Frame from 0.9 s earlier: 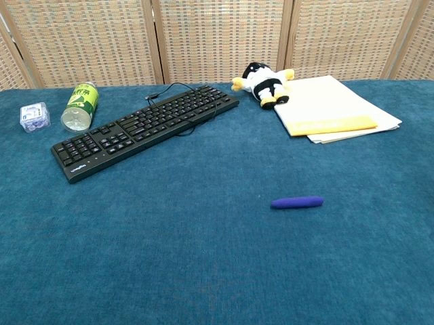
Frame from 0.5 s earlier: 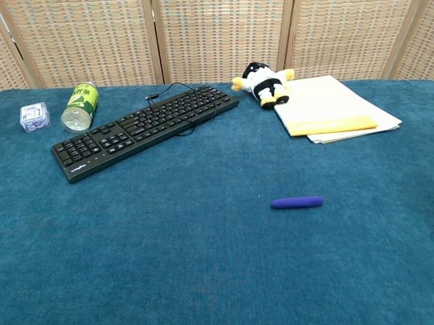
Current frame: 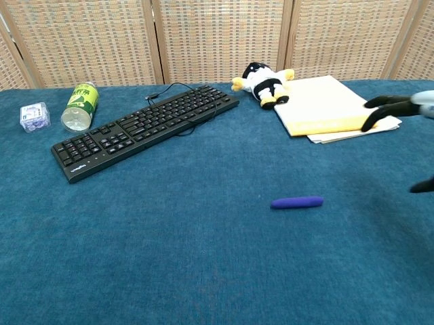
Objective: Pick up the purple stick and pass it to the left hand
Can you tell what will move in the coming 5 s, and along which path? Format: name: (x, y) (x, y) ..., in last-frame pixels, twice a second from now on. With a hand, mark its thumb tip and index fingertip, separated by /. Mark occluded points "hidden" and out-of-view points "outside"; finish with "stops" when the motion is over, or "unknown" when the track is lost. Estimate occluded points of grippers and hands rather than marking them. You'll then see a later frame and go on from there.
purple stick: (297, 202) (297, 202) (297, 202) (297, 202) (297, 202) (298, 201) (277, 181) (230, 120) (207, 102) (209, 116) (207, 121)
left robot hand: outside outside outside outside outside outside outside outside (96, 85)/(125, 35) (155, 116)/(174, 76) (187, 129)/(200, 100)
right robot hand: (411, 190)/(363, 130) (316, 196)/(298, 171) (306, 206)/(290, 187) (302, 206)/(291, 193) (302, 206)/(294, 196) (302, 206)/(297, 196) (281, 187)/(279, 177) (233, 125)/(233, 116) (208, 107)/(211, 99) (209, 121)/(212, 112) (208, 126)/(211, 118)

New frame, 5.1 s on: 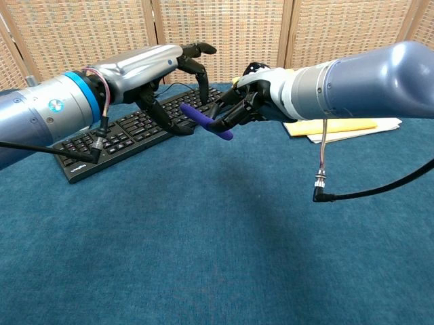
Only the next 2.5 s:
left robot hand: (193, 131)/(204, 104) (201, 125)/(209, 106) (200, 122)/(206, 107) (198, 119)/(201, 109) (198, 119)/(197, 110) (188, 105)/(186, 97)
right robot hand: (207, 127)/(211, 118) (208, 126)/(211, 118) (209, 126)/(212, 118) (211, 127)/(214, 118) (215, 127)/(216, 119) (222, 126)/(222, 118)

